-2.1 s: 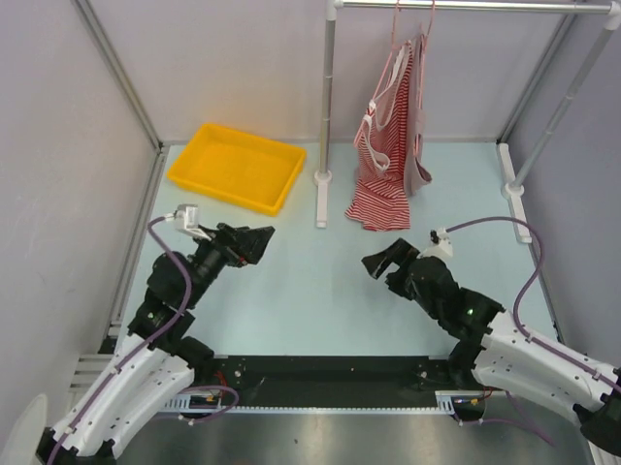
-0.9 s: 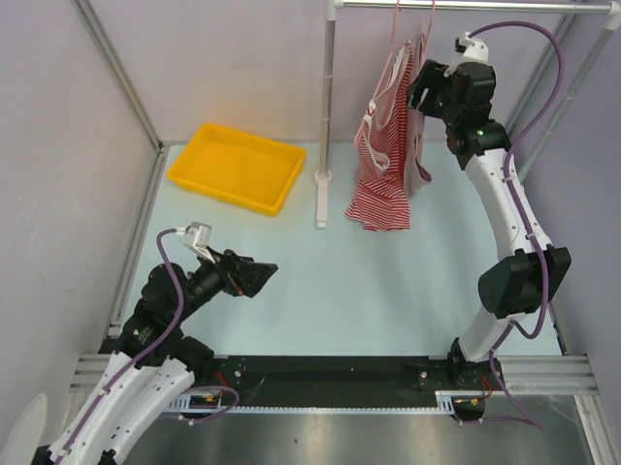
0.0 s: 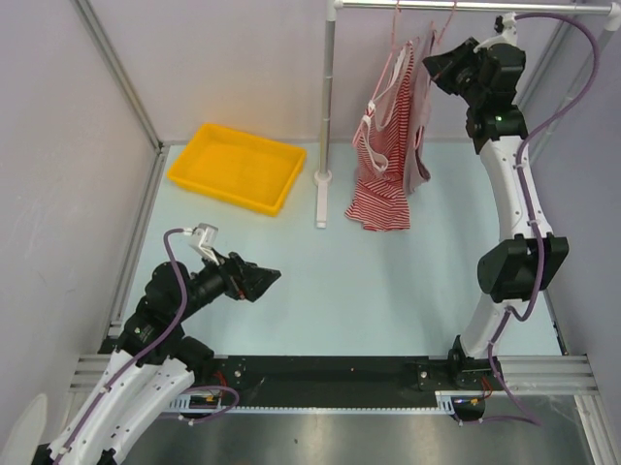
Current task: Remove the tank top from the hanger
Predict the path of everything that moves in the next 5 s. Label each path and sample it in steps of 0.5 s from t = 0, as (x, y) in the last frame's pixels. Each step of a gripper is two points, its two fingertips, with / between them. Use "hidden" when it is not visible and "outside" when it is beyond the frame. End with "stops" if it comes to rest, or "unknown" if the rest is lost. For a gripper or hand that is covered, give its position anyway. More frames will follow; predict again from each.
mauve tank top: (418, 116) (426, 135) (431, 223) (420, 237) (416, 232) (419, 232) (427, 231) (421, 242) (423, 246) (400, 256) (371, 265)
pink wire hanger: (431, 73) (461, 89) (462, 192) (424, 218) (424, 213) (426, 213) (440, 208) (452, 196) (467, 207) (425, 260) (419, 272)
robot's left gripper: (257, 265)/(279, 270) (298, 273)/(311, 286) (378, 253)/(392, 281) (395, 247)/(405, 269) (396, 259)/(408, 289) (409, 264)/(413, 270) (417, 262)/(417, 262) (392, 278)/(392, 278) (377, 272)/(377, 272) (355, 242)/(355, 242) (322, 227)/(322, 227)
robot's right gripper: (426, 60)/(426, 60) (464, 65)/(464, 65) (456, 178)/(456, 178) (418, 203)/(418, 203) (414, 199)/(414, 199) (415, 200)/(415, 200) (432, 193)/(432, 193) (449, 179)/(449, 179) (465, 191)/(465, 191) (412, 245)/(412, 245) (418, 277)/(418, 277)

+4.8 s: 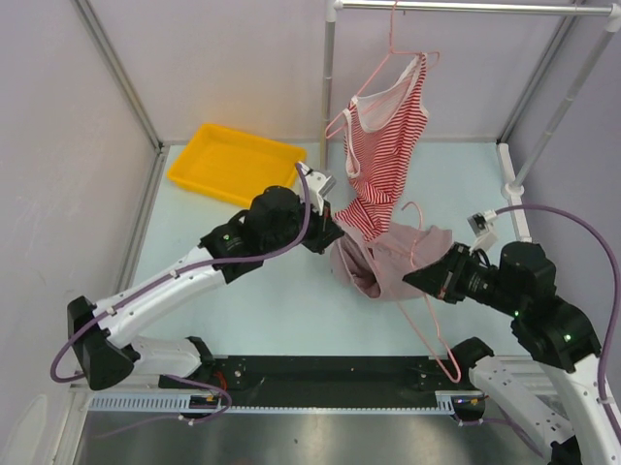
mauve tank top: (388, 260) (334, 277) (302, 288) (306, 289) (307, 290) (307, 290) (307, 290) (307, 290) (314, 287) (267, 175) (252, 153)
pink wire hanger: (414, 289) (429, 236) (453, 162) (469, 95) (461, 76) (461, 76) (462, 76) (460, 74) (465, 71) (464, 71) (461, 74)
robot's left gripper: (342, 230)/(342, 230) (260, 225)/(260, 225) (305, 261)/(305, 261) (315, 283)/(316, 283) (285, 271)/(313, 280) (240, 290)/(269, 276) (243, 303)/(271, 287) (267, 312)/(296, 303) (284, 300)/(284, 300) (253, 174)/(254, 173) (251, 121)/(252, 121)
robot's right gripper: (405, 276)/(405, 276) (431, 260)/(431, 260) (448, 148)/(448, 148) (462, 96)/(462, 96) (460, 57)/(460, 57) (454, 70)/(457, 73) (446, 114)/(474, 134) (447, 165)/(476, 183) (443, 206)/(473, 224) (444, 233)/(476, 255) (425, 232)/(458, 244)

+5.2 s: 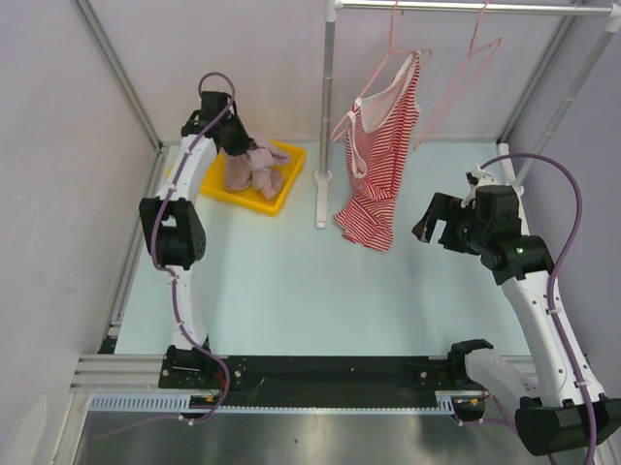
red and white striped tank top: (379, 155) (379, 155) (379, 155) (380, 152) (381, 147) (383, 137) (382, 153) (381, 191) (378, 214) stops
pink wire hanger: (383, 76) (383, 76) (383, 76) (384, 74) (384, 72) (387, 69) (390, 100) (388, 167) (385, 208) stops
robot's left gripper: (253, 148)/(254, 148) (233, 164)/(258, 150) (292, 240)/(318, 243) (315, 305)/(337, 315) (312, 296)/(335, 306) (309, 278)/(333, 292) (300, 216)/(326, 242) (328, 205)/(346, 238) (363, 227)/(372, 265) (386, 235)/(391, 276) (390, 256)/(390, 258)
robot's right gripper: (415, 229)/(448, 238) (398, 197)/(431, 204) (379, 124)/(410, 134) (376, 74)/(397, 87) (371, 74)/(371, 74) (370, 66)/(370, 66) (386, 79)/(386, 79) (374, 190)/(374, 190) (379, 210)/(379, 210) (375, 209)/(375, 209) (374, 211)/(374, 211)

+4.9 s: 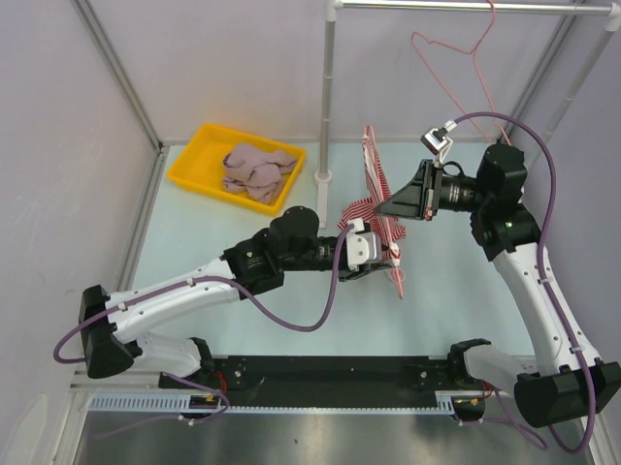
red and white striped tank top: (376, 208) (381, 214) (383, 217) (382, 220) (381, 227) (377, 231) (369, 237) (367, 241) (367, 246) stops
pink wire hanger: (383, 209) (382, 208) (394, 183) (402, 167) (402, 182) (403, 186) (392, 234) (424, 268) (441, 287) (440, 287) (436, 284)
robot's left gripper: (390, 251)/(391, 265) (390, 249)/(390, 249) (373, 270)/(373, 270) (351, 262)/(351, 262) (342, 249)/(342, 249) (335, 270)/(335, 270) (343, 211)/(343, 211) (370, 183)/(370, 183) (355, 212)/(380, 228) (357, 240)/(380, 259) (359, 250)/(365, 255)
robot's right gripper: (374, 210)/(374, 210) (373, 210)/(373, 210) (376, 175)/(376, 175) (392, 152)/(392, 152) (390, 183)/(390, 183) (395, 182)/(395, 182) (386, 226)/(386, 226) (402, 266)/(402, 266) (424, 290)/(424, 290) (422, 289)/(422, 289) (419, 287)/(419, 287)

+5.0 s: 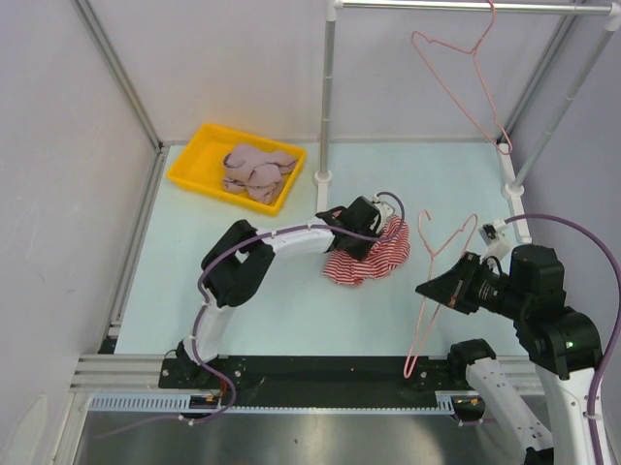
red and white striped tank top: (367, 248) (350, 236) (266, 148) (238, 138) (238, 149) stops
pink wire hanger: (436, 284) (434, 281) (430, 275) (420, 262) (410, 242) (391, 194) (373, 117) (354, 84) (343, 63) (352, 61) (358, 69)
robot's left gripper: (359, 250)/(365, 255) (346, 234)/(346, 234) (256, 137)/(256, 137) (229, 129)/(229, 129) (231, 150)/(236, 144) (208, 152)/(228, 128) (265, 217)/(293, 208) (296, 274)/(317, 285) (311, 290)/(330, 306) (310, 288)/(329, 304) (305, 285)/(325, 301)
robot's right gripper: (419, 287)/(419, 287) (417, 284)/(417, 284) (412, 277)/(412, 277) (404, 264)/(404, 264) (396, 249)/(396, 249) (379, 202)/(379, 202) (362, 114)/(362, 114) (341, 68)/(341, 68) (335, 57)/(335, 57) (336, 54)/(336, 54) (329, 83)/(334, 96)

